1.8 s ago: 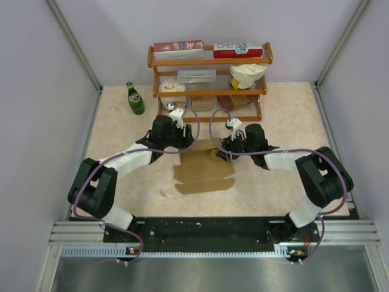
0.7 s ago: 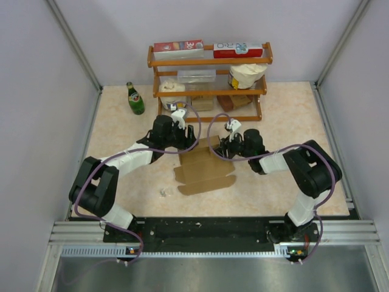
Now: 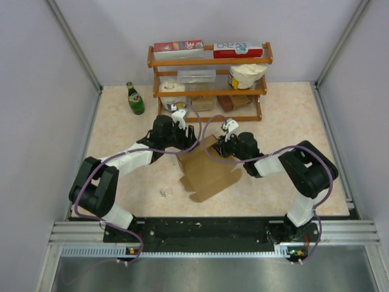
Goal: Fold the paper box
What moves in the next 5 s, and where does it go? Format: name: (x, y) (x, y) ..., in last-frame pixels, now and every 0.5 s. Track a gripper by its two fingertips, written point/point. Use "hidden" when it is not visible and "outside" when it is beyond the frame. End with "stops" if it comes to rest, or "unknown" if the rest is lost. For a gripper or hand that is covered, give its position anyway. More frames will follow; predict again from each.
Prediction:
brown cardboard box: (208, 168) (209, 167) (208, 165) (209, 165) (211, 165) (211, 165) (211, 165) (212, 165) (212, 165) (214, 165) (220, 165)
robot's left gripper: (188, 139)/(199, 143) (190, 139)/(201, 143) (194, 140)/(204, 144) (197, 142)/(206, 145) (197, 142)/(206, 145) (192, 140)/(202, 144) (196, 138)/(212, 151) (199, 138)/(213, 153) (196, 140)/(204, 152) (200, 144)/(200, 144) (196, 145)/(196, 145)
robot's right gripper: (212, 145)/(215, 143) (214, 144)/(216, 143) (216, 143)/(218, 142) (217, 143)/(219, 142) (213, 148)/(224, 143) (225, 152)/(239, 151) (239, 166)/(252, 169) (240, 172)/(253, 174) (241, 172)/(253, 175) (241, 175)/(253, 177) (245, 167)/(259, 171)

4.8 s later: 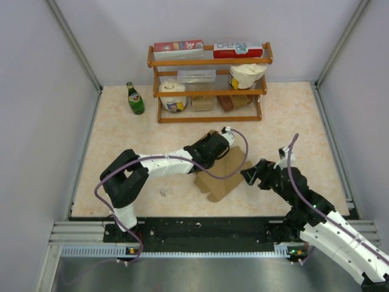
brown cardboard box: (219, 165) (221, 165) (223, 164) (224, 163) (225, 162) (231, 162) (231, 166) (230, 168) stops
robot's left gripper: (198, 143)/(198, 143) (198, 150)/(198, 150) (198, 153)/(198, 153) (195, 154)/(201, 158) (187, 139)/(204, 147) (160, 175)/(180, 177) (159, 191)/(179, 189) (161, 193)/(176, 191) (165, 192)/(172, 191) (167, 191)/(170, 191) (191, 170)/(193, 170)
robot's right gripper: (242, 171)/(256, 173) (246, 168)/(261, 174) (239, 170)/(250, 175) (239, 166)/(241, 166) (243, 158)/(243, 158) (247, 155)/(247, 155) (246, 159)/(246, 159) (245, 160)/(245, 160) stops

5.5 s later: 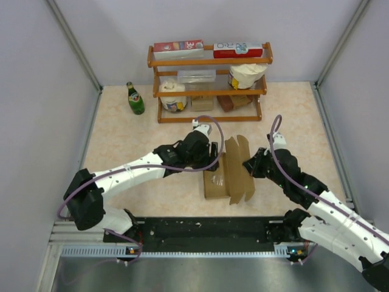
brown cardboard box: (229, 171) (228, 167) (226, 168) (224, 171) (223, 172) (223, 171) (222, 171) (222, 171) (222, 171) (222, 169) (220, 166)
small clear plastic bag: (217, 180) (226, 184) (229, 185) (230, 190) (228, 191) (228, 191) (228, 190) (228, 190) (228, 190) (229, 189) (227, 186)
robot's left gripper: (203, 162)/(218, 164) (172, 137)/(190, 145) (180, 146)/(194, 159) (188, 148)/(200, 163) (193, 148)/(203, 160) (196, 151)/(202, 159) (196, 152)/(200, 157) (196, 153)/(200, 158) (197, 156)/(200, 159) (199, 158)/(199, 158) (196, 156)/(196, 156)
robot's right gripper: (244, 163)/(244, 163) (234, 152)/(234, 152) (225, 149)/(225, 149) (222, 153)/(222, 153) (220, 154)/(220, 154) (220, 154)/(220, 153) (219, 154)/(219, 153) (219, 153)/(219, 153) (219, 153)/(220, 153) (217, 154)/(220, 147) (237, 149)/(252, 143)

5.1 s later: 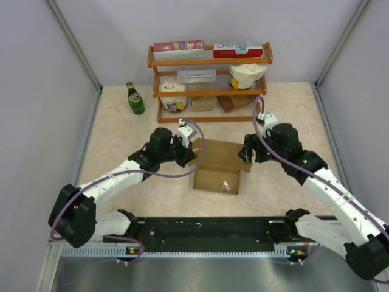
brown cardboard box: (219, 166) (219, 165) (218, 164) (218, 163) (218, 161) (218, 160) (219, 158) (221, 157) (222, 160) (222, 164) (222, 168)
small clear plastic bag: (227, 186) (227, 185) (227, 183) (227, 182) (227, 180) (227, 179) (229, 176) (231, 174) (230, 176) (230, 178) (229, 179)
robot's left gripper: (196, 156)/(196, 156) (196, 156)/(196, 156) (193, 157)/(193, 157) (193, 156)/(193, 156) (193, 155)/(193, 155) (196, 152)/(198, 153) (200, 153)/(201, 153) (199, 148)/(199, 148) (199, 151)/(199, 152) (199, 156)/(199, 156) (198, 159)/(198, 159)
robot's right gripper: (239, 153)/(254, 149) (243, 155)/(251, 154) (240, 155)/(246, 154) (239, 158)/(244, 157) (239, 154)/(242, 154) (239, 154)/(240, 154) (242, 157)/(243, 157) (241, 152)/(242, 152) (240, 154)/(241, 154) (240, 158)/(241, 158) (239, 162)/(240, 161)

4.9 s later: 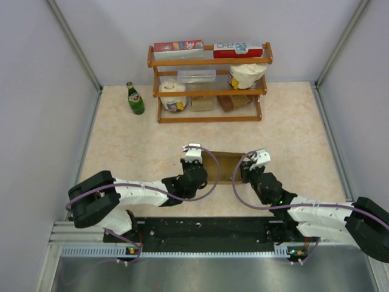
brown cardboard box: (222, 167) (222, 169) (222, 172) (222, 173) (223, 173) (224, 174) (224, 176) (224, 177) (224, 179) (226, 182) (226, 186)
robot's left gripper: (198, 159)/(198, 159) (199, 159)/(199, 159) (199, 163)/(199, 163) (200, 166)/(200, 166) (200, 167)/(200, 167) (200, 168)/(200, 168) (197, 172)/(204, 172) (197, 177)/(211, 180) (203, 199)/(216, 206) (209, 216)/(216, 223) (209, 202)/(213, 205)
robot's right gripper: (239, 162)/(240, 161) (239, 164)/(240, 163) (239, 167)/(240, 167) (237, 171)/(246, 168) (241, 170)/(250, 166) (231, 146)/(239, 144) (222, 162)/(227, 161) (224, 168)/(228, 167) (224, 169)/(229, 168) (228, 174)/(232, 173) (229, 180)/(232, 178)

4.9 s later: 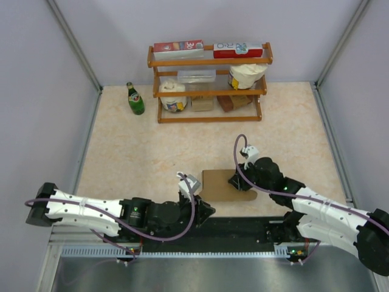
brown cardboard box: (226, 186) (226, 187) (227, 187) (227, 187) (226, 187) (226, 187) (225, 187) (223, 183) (220, 175) (218, 167) (215, 165)
robot's left gripper: (210, 205)/(215, 209) (198, 187)/(203, 189) (202, 190)/(207, 191) (198, 191)/(207, 193) (190, 186)/(197, 187) (190, 183)/(190, 183) (201, 179)/(201, 179) (198, 171)/(198, 171) (189, 160)/(189, 160) (184, 160)/(187, 161) (189, 169)/(192, 169)
robot's right gripper: (229, 180)/(232, 178) (231, 180)/(235, 178) (224, 190)/(227, 188) (228, 188)/(234, 185) (248, 181)/(259, 181) (260, 181)/(260, 181) (248, 180)/(248, 180) (245, 176)/(245, 176) (242, 157)/(244, 157) (238, 162)/(250, 161) (230, 168)/(239, 167)

